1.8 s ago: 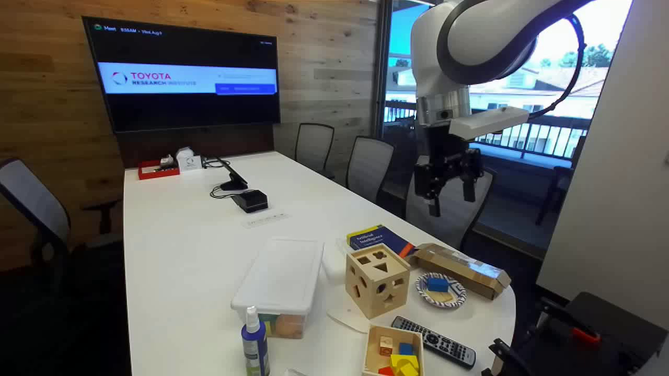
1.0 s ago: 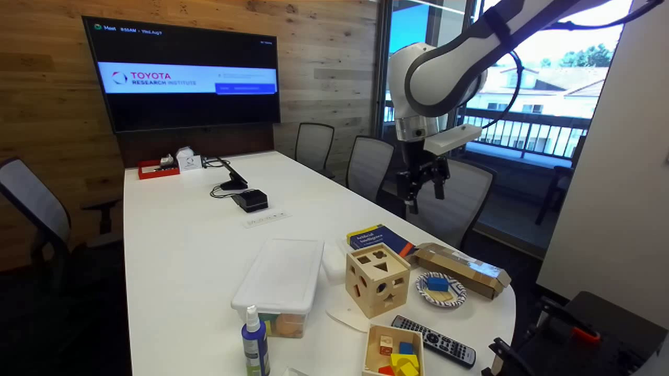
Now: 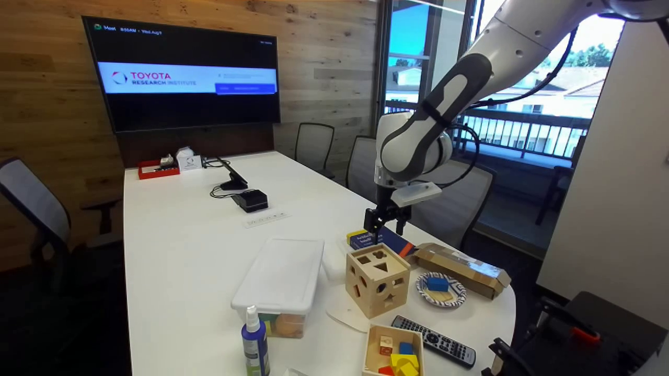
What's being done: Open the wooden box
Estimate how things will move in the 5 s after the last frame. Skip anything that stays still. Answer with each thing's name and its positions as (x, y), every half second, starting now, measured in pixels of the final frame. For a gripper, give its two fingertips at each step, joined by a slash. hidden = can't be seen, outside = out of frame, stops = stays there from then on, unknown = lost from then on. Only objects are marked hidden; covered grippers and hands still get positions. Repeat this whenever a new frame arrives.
wooden shape-sorter box: (377, 281) (377, 281) (378, 281) (379, 282) (380, 283) (385, 287) (391, 292) (396, 302) (403, 313) (408, 318) (413, 325)
wooden lid with shaped holes: (378, 263) (378, 263) (379, 263) (380, 264) (381, 266) (387, 270) (393, 276) (399, 287) (409, 299) (418, 307) (425, 313)
wooden tray of colored blocks: (394, 354) (394, 354) (394, 354) (394, 354) (394, 354) (394, 354) (393, 354) (393, 360) (396, 369) stops
black remote control: (434, 341) (434, 341) (434, 341) (434, 341) (434, 341) (434, 341) (441, 347) (448, 355) (451, 361) (452, 364) (454, 369)
gripper: (397, 234)/(375, 243) (385, 237)/(362, 243) (377, 248)/(355, 253) (377, 253)/(354, 258) (379, 259)/(356, 263) (383, 266)/(359, 270) (389, 273)/(364, 276) (394, 284)/(367, 287) (405, 294)/(376, 298) (416, 299)/(388, 303) (422, 305)/(395, 309)

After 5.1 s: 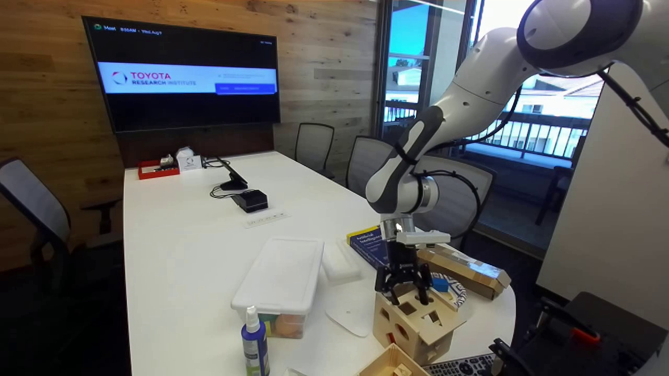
wooden shape-sorter box: (414, 327) (417, 331) (420, 335) (417, 332) (406, 320) (399, 314) (393, 317) (393, 317) (397, 319) (401, 325) (402, 326)
wooden lid with shaped holes: (426, 314) (430, 316) (434, 317) (430, 314) (416, 304) (411, 302) (406, 303) (406, 303) (411, 306) (418, 312) (419, 314)
gripper: (423, 306)/(396, 311) (427, 309)/(401, 314) (431, 311)/(405, 316) (427, 308)/(400, 313) (416, 299)/(388, 303) (408, 291)/(380, 296) (406, 290)/(379, 299) (410, 289)/(384, 300) (416, 292)/(390, 304) (425, 299)/(400, 311) (426, 301)/(402, 310)

